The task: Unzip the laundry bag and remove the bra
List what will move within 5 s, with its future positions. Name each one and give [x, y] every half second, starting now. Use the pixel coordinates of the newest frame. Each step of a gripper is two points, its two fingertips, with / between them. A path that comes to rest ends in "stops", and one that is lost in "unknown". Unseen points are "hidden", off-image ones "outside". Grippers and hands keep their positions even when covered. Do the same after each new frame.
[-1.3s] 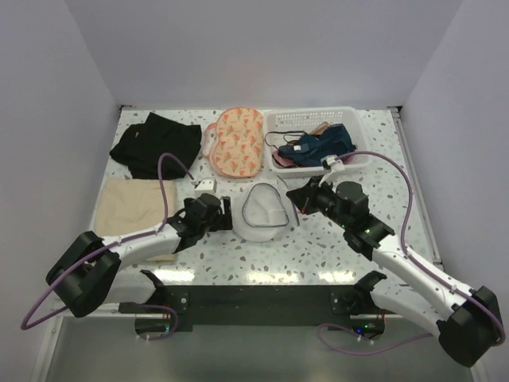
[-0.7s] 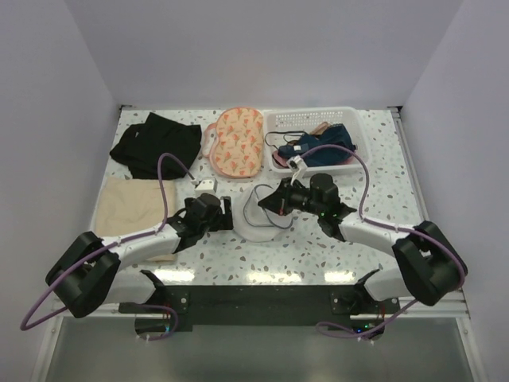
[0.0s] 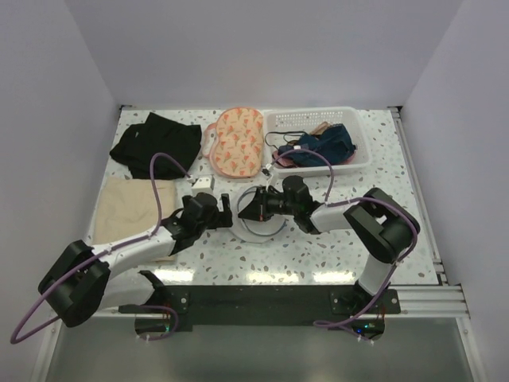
white mesh laundry bag: [258, 213] [256, 216] [258, 215] [259, 215] [260, 214] [260, 213] [258, 212] [255, 205] [243, 171] [242, 150] [238, 139]
robot's left gripper: [205, 214]/[230, 213] [196, 207]/[222, 205] [214, 208]/[238, 210] [222, 210]/[245, 214] [221, 217]/[244, 220] [228, 216]/[246, 218] [237, 217]/[237, 217] [235, 202]/[235, 202] [222, 168]/[222, 168] [225, 147]/[225, 147] [219, 135]/[219, 135]
robot's right gripper: [238, 215]/[239, 214] [238, 213]/[242, 212] [254, 194]/[260, 192] [261, 198]/[268, 196] [262, 198]/[269, 196] [263, 199]/[270, 198] [264, 199]/[271, 197] [269, 196]/[276, 195] [276, 195]/[284, 193] [278, 197]/[286, 195] [279, 198]/[287, 196]

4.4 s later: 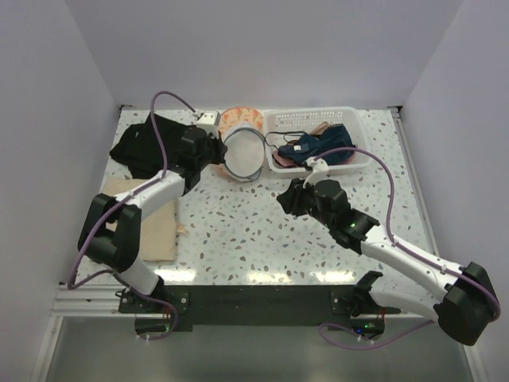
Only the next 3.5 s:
white mesh laundry bag: [243, 152] [238, 139] stops
robot's left gripper: [225, 148]/[226, 148] [220, 135]/[220, 135] [208, 138]/[226, 139] [199, 132]/[223, 133] [196, 158]/[222, 160] [192, 170]/[219, 170] [192, 176]/[219, 177] [193, 194]/[221, 196]
robot's right gripper: [278, 197]/[286, 195] [279, 198]/[287, 196] [280, 197]/[288, 195] [281, 198]/[290, 197] [290, 196]/[299, 194] [292, 195]/[301, 193] [295, 194]/[307, 192] [302, 197]/[316, 195]

